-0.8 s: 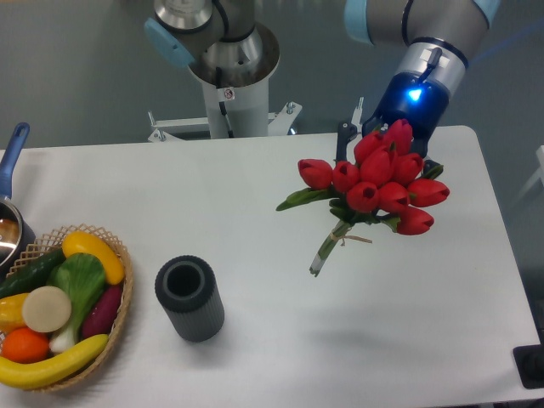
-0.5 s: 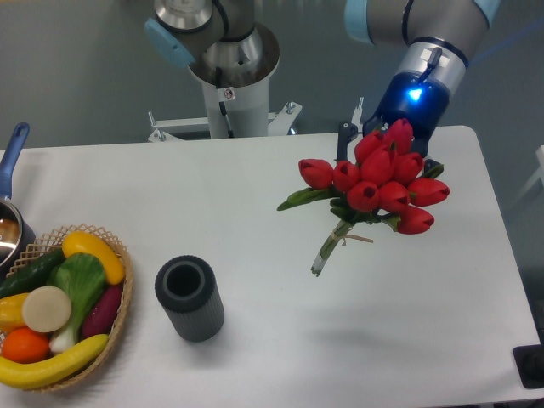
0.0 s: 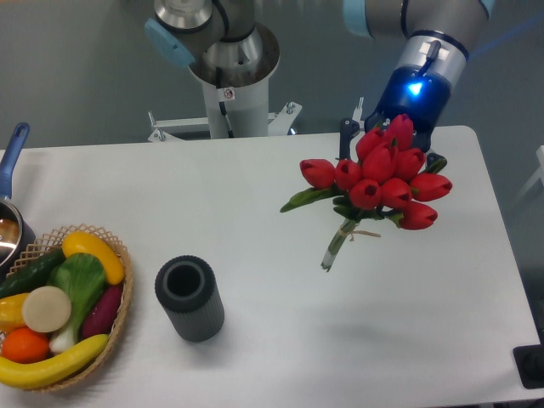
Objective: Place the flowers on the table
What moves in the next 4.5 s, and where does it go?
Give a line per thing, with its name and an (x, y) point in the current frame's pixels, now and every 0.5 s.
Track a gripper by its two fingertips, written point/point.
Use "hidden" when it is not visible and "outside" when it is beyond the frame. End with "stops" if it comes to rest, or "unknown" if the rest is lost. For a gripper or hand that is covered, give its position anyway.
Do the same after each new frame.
bouquet of red tulips: (375, 185) (372, 207) (345, 247) (343, 267) (338, 279) (336, 283) stops
gripper: (373, 218)/(344, 205) (386, 223)/(358, 214) (371, 239)/(348, 233) (365, 259)/(346, 251) (357, 270)/(341, 260) (361, 280)/(329, 257) (365, 275)/(326, 252) (415, 231)/(363, 217) (445, 185)/(396, 162) (454, 145)/(413, 120)

